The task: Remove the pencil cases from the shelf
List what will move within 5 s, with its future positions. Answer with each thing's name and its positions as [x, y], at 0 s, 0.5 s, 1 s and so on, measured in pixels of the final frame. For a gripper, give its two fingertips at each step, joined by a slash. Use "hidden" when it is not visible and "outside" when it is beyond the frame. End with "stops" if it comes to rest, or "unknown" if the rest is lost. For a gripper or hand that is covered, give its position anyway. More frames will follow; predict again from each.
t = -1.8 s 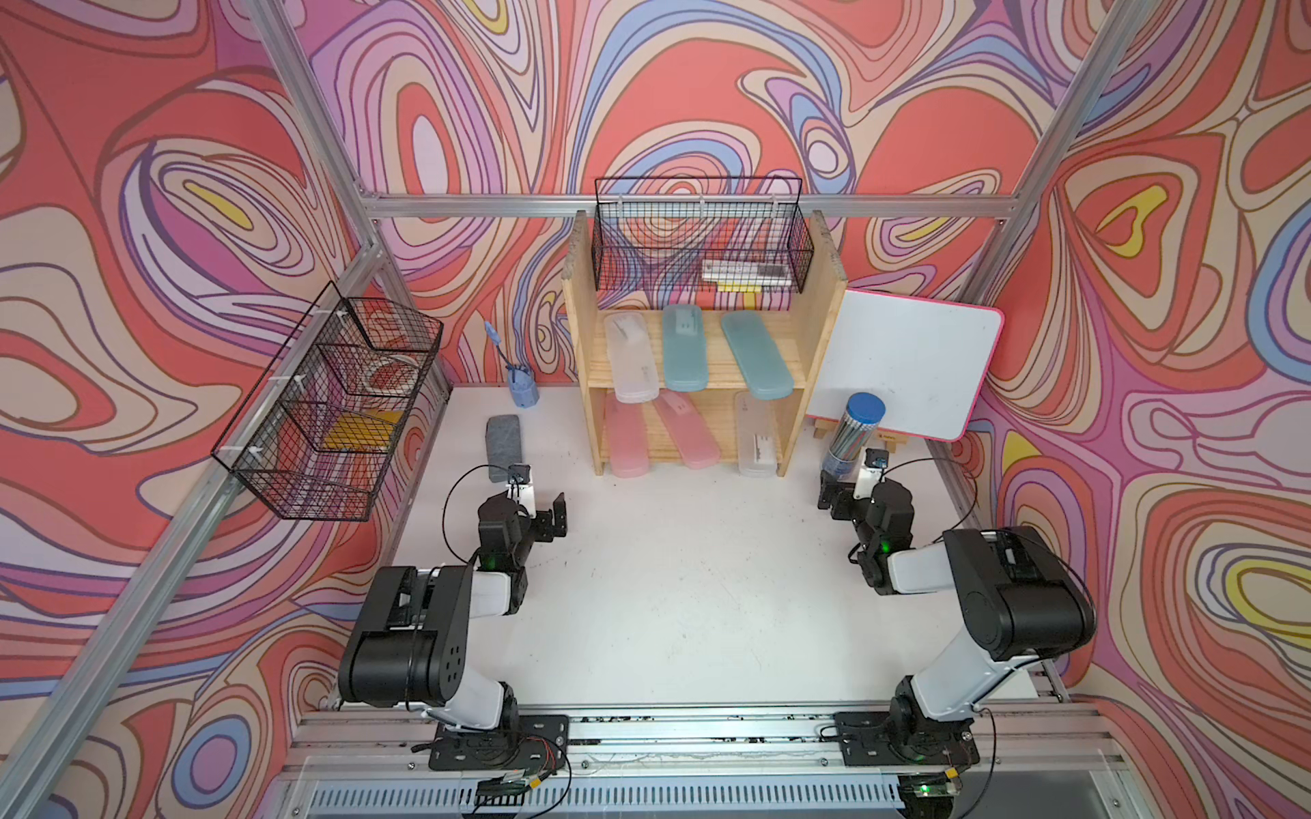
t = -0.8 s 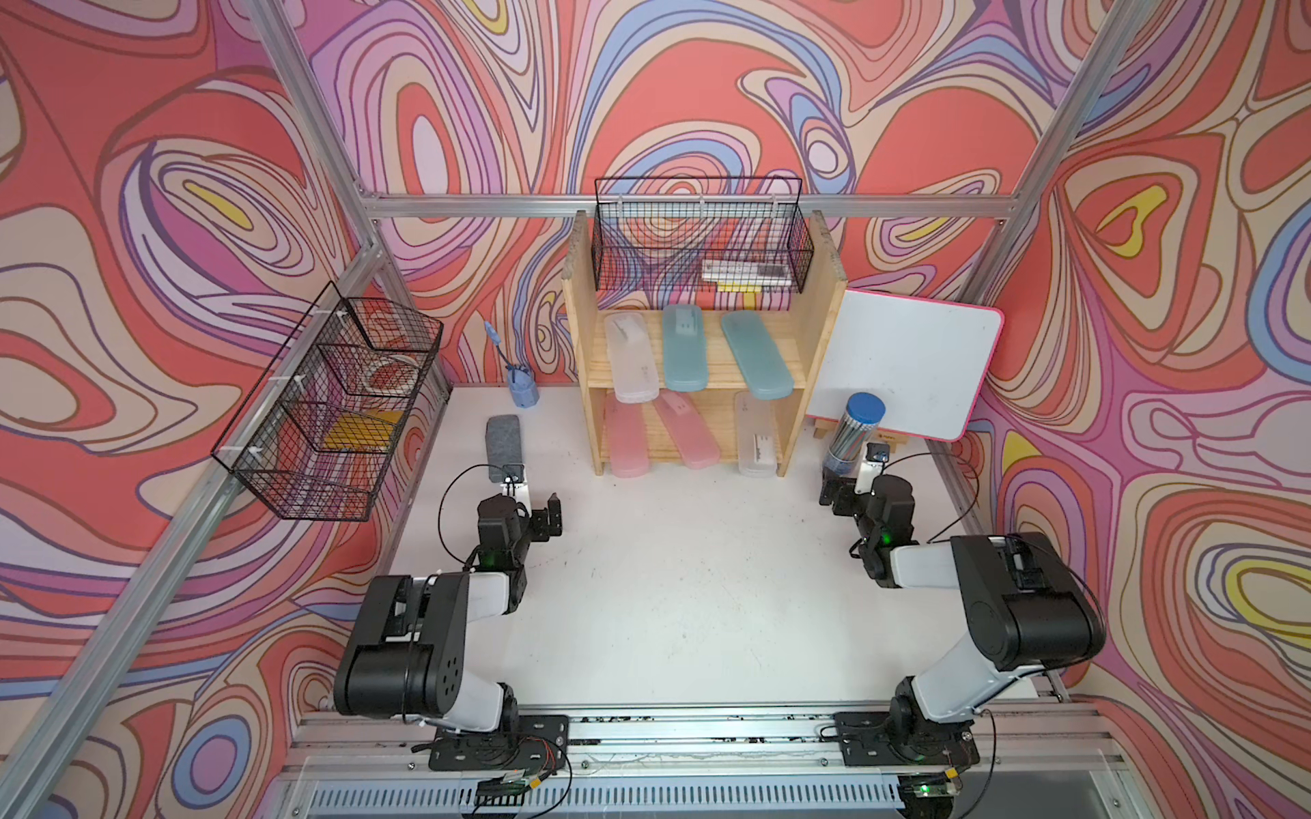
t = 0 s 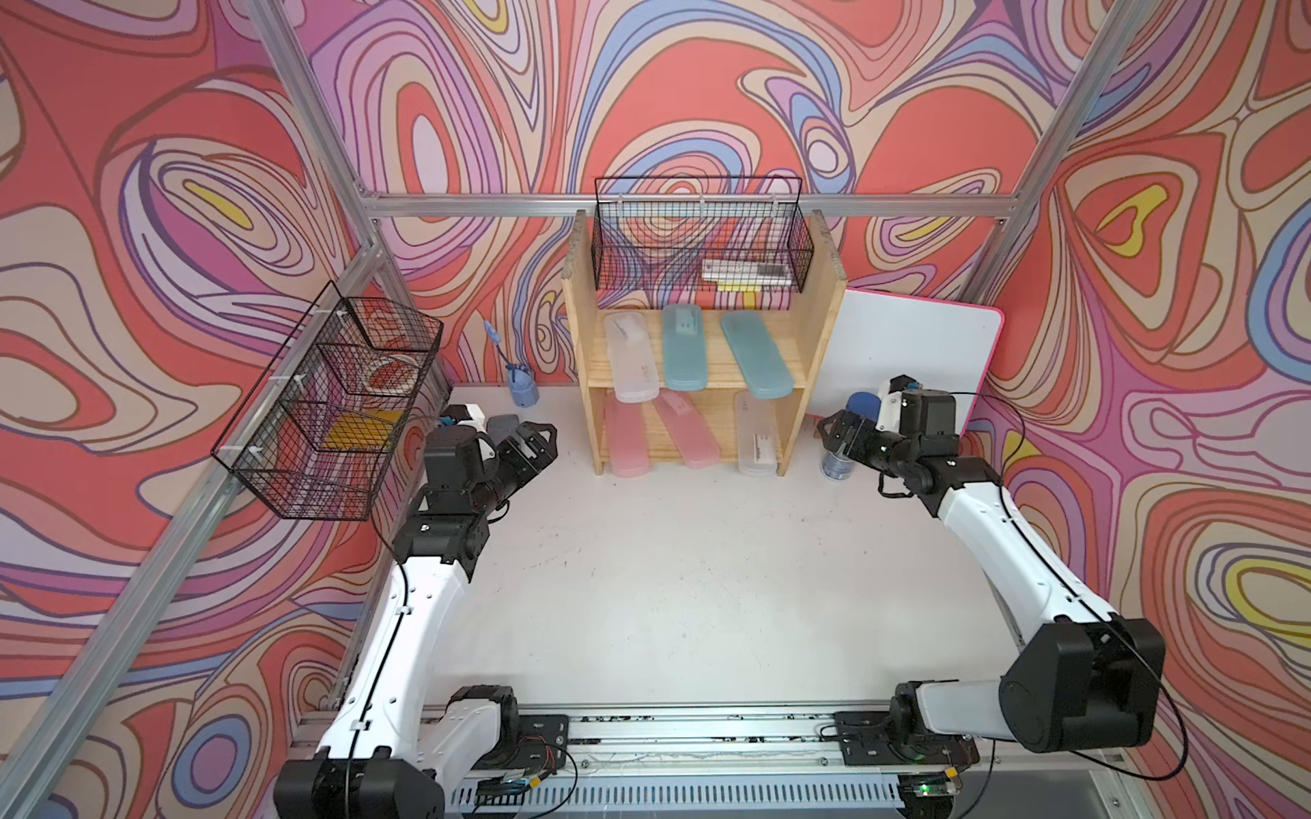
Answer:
clear white pencil case: [631, 356] [631, 356] [631, 356] [632, 355] [633, 355] [635, 358] [632, 379] [639, 414] [647, 428] stops
robot's left gripper: [519, 460]/[554, 429] [579, 436]/[593, 401] [609, 408]/[618, 380] [622, 401]/[629, 379] [626, 391]/[629, 378] [628, 384]/[630, 377] [618, 411]/[619, 405] [617, 467]/[617, 462] [620, 474]/[618, 470] stops
robot's right gripper: [822, 425]/[864, 444] [808, 436]/[841, 459] [798, 441]/[827, 464] [799, 443]/[826, 465] [801, 445]/[826, 466] [800, 446]/[824, 468] [778, 437]/[800, 456] [710, 451]/[723, 467] [659, 444]/[667, 459] [660, 425]/[664, 436] [658, 426]/[660, 432]

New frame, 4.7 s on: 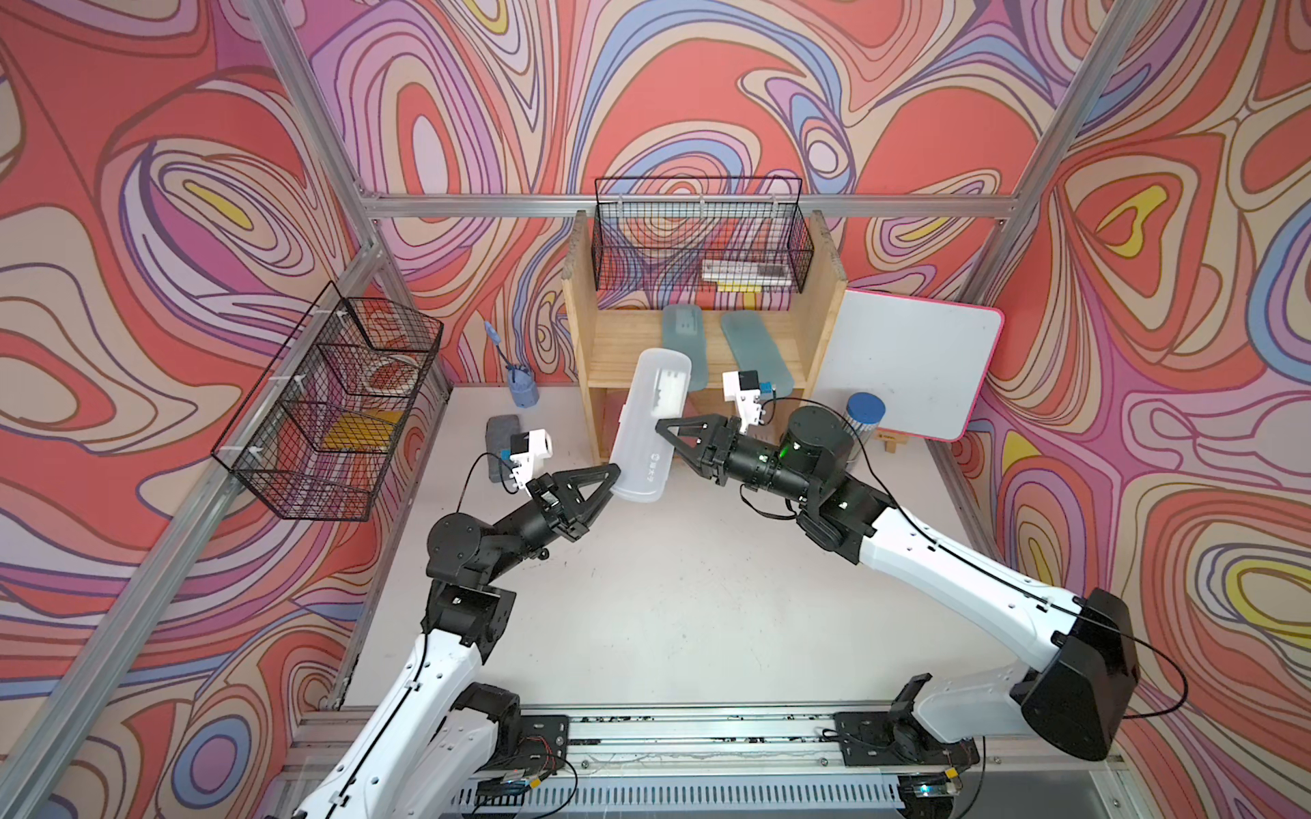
clear white pencil case: [651, 424] [649, 436] [664, 516] [620, 534] [576, 553] [572, 561] stops
robot's left gripper: [621, 474]/[619, 471] [621, 496]/[617, 475] [562, 534]/[589, 499] [522, 563]/[564, 528] [512, 579]/[555, 543] [511, 586]/[555, 550] [515, 585]/[559, 550] [561, 546]/[596, 514] [605, 488]/[623, 446] [652, 432]/[665, 395] [671, 398]/[680, 370]
robot's right gripper: [658, 426]/[661, 433] [657, 436]/[660, 442] [668, 515]/[675, 519] [621, 556]/[629, 559] [574, 553]/[583, 556] [571, 559]/[586, 566] [577, 562]/[599, 572] [604, 543]/[639, 552] [660, 517]/[710, 523] [717, 501]/[764, 506] [731, 497]/[779, 502]

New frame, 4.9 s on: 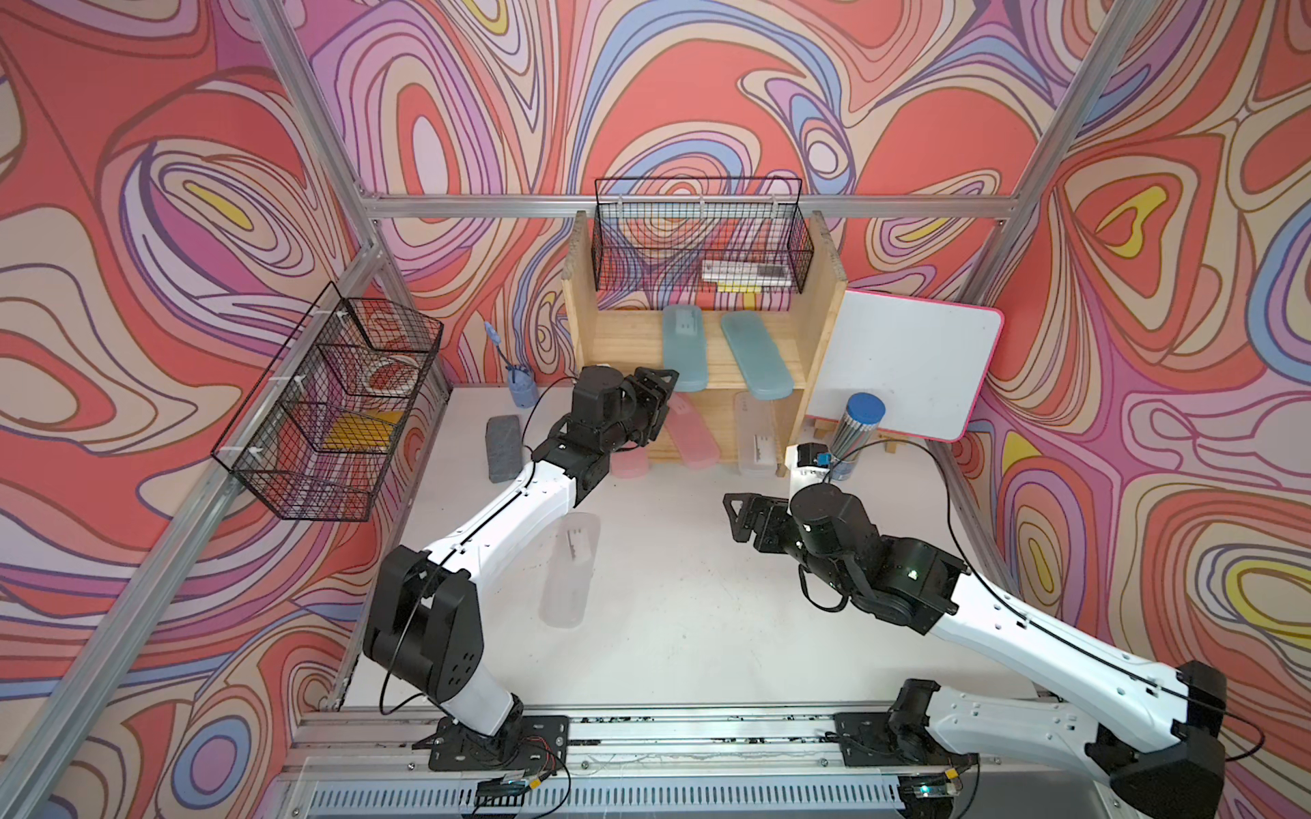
teal pencil case with label: [684, 348] [684, 348] [684, 348] [684, 348] [684, 348] [684, 348] [686, 348] [680, 368] [662, 381] [667, 388] [676, 394]
robot's left gripper: [668, 403]/[678, 372] [676, 392]/[683, 368] [681, 385]/[685, 370] [681, 385]/[685, 371] [680, 388]/[685, 369] [680, 384]/[684, 370] [683, 379]/[685, 370] [674, 401]/[676, 393] [644, 423]/[645, 417] [642, 438]/[641, 433] [643, 445]/[641, 441]
robot's right gripper: [728, 498]/[776, 503] [737, 497]/[786, 502] [739, 497]/[788, 502] [739, 497]/[788, 503] [741, 498]/[790, 504] [741, 498]/[789, 504] [740, 499]/[789, 504] [730, 479]/[777, 486] [693, 443]/[721, 458] [678, 403]/[690, 427] [685, 390]/[691, 409]

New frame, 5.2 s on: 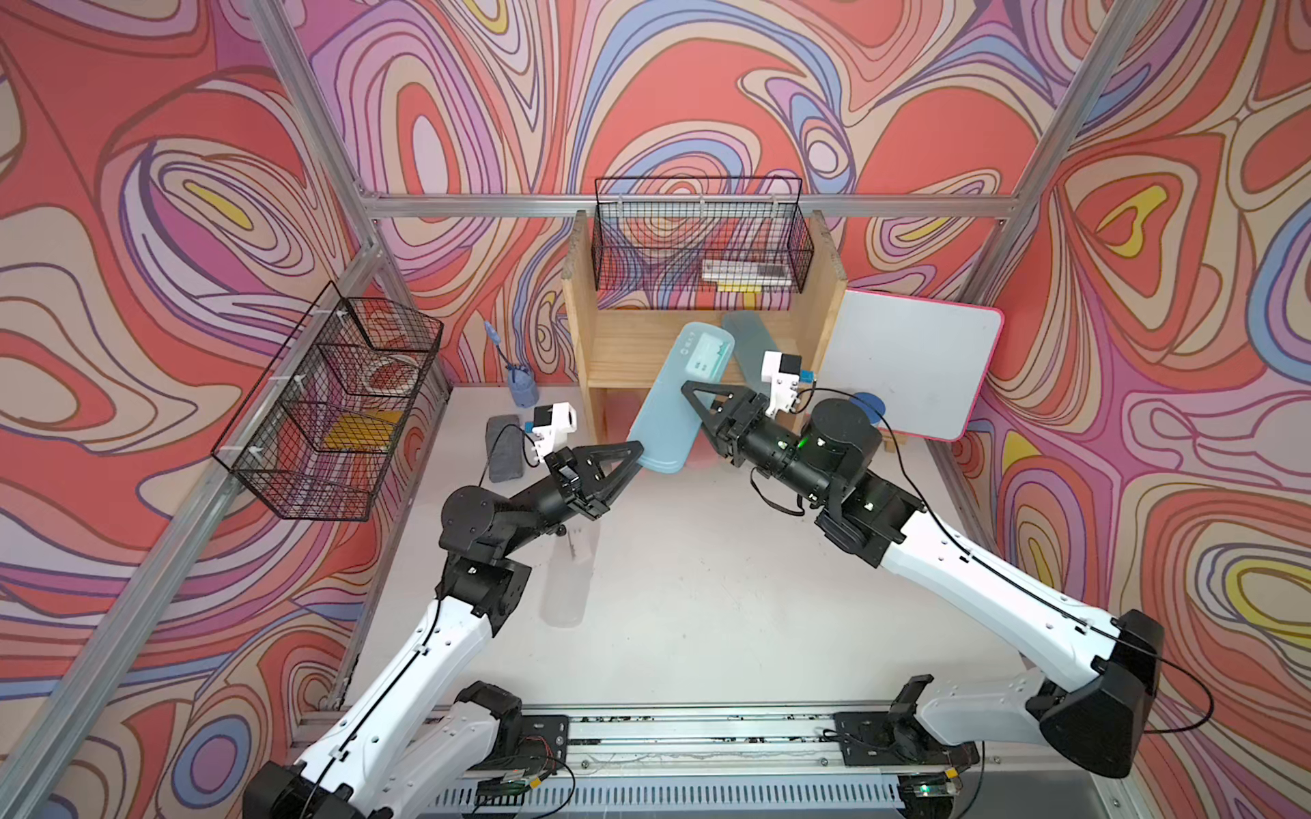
teal pencil case with label: [680, 397] [674, 408] [670, 482] [648, 545] [624, 555] [612, 560] stops
robot's left gripper: [644, 452]/[641, 448] [643, 465]/[634, 448] [581, 519]/[599, 483] [530, 547]/[570, 512] [519, 563]/[561, 527] [516, 572]/[557, 534] [517, 573]/[557, 535] [552, 539]/[582, 501] [608, 494]/[628, 451] [688, 443]/[707, 403] [738, 414]/[754, 381]
robot's right gripper: [685, 387]/[688, 400] [678, 396]/[679, 403] [672, 475]/[678, 481] [646, 540]/[654, 544] [622, 553]/[630, 557] [610, 556]/[618, 560] [604, 552]/[625, 565] [623, 537]/[656, 551] [681, 507]/[725, 526] [768, 490]/[809, 513] [811, 495]/[855, 517]

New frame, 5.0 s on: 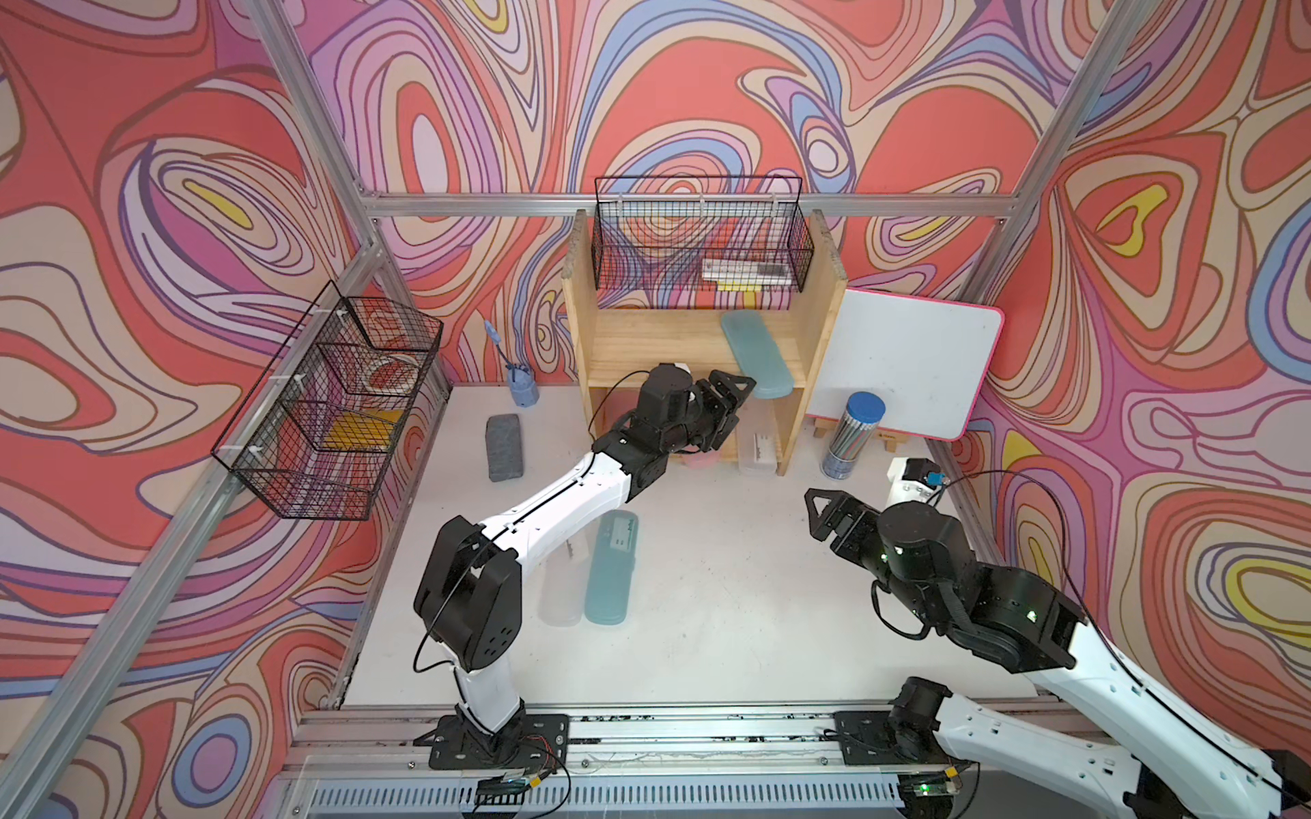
plain teal pencil case: [756, 354] [756, 354] [756, 354] [759, 352] [750, 367] [709, 405] [697, 444] [699, 454] [701, 453] [702, 482] [695, 538]
robot's left gripper: [738, 414]/[754, 381] [746, 398]/[760, 371] [758, 396]/[768, 377] [767, 381]/[771, 373] [757, 396]/[760, 389] [700, 440]/[702, 433] [675, 493]/[677, 487] [673, 504]/[672, 500] [673, 504]/[672, 499] [625, 527]/[639, 497] [560, 556]/[599, 524]
robot's right gripper: [811, 495]/[855, 517] [824, 498]/[870, 521] [836, 501]/[882, 524] [851, 507]/[897, 530] [831, 501]/[876, 523] [755, 484]/[788, 499] [712, 463]/[733, 480] [710, 448]/[718, 462] [700, 447]/[702, 453] [703, 479]/[709, 484] [692, 539]/[701, 544]

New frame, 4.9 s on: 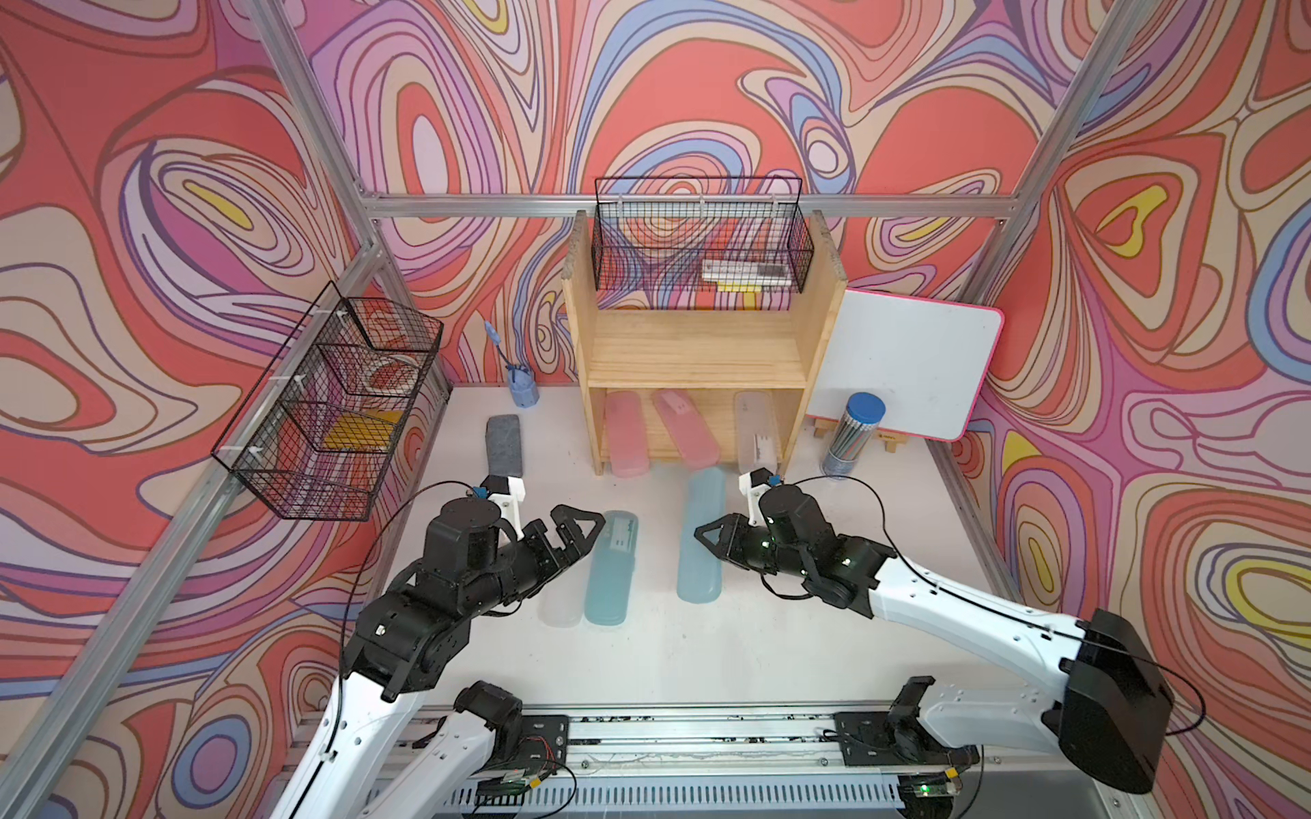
plain teal pencil case: [701, 534] [674, 553] [651, 555] [646, 557] [649, 560] [649, 564] stops
robot's left gripper: [566, 550]/[602, 519] [555, 567]/[595, 534] [552, 572]/[592, 539] [550, 573]/[590, 539] [549, 573]/[589, 539] [549, 574]/[589, 541] [564, 566]/[602, 531] [605, 527]/[637, 493] [611, 497]/[631, 466] [621, 481]/[635, 458] [629, 467]/[637, 453]
robot's right gripper: [697, 532]/[706, 536] [670, 554]/[679, 558] [647, 556]/[655, 560] [640, 556]/[648, 560] [643, 559]/[651, 563] [640, 559]/[655, 566] [647, 557]/[676, 568] [668, 533]/[714, 536] [700, 524]/[748, 519] [715, 523]/[764, 516] [722, 524]/[772, 518]

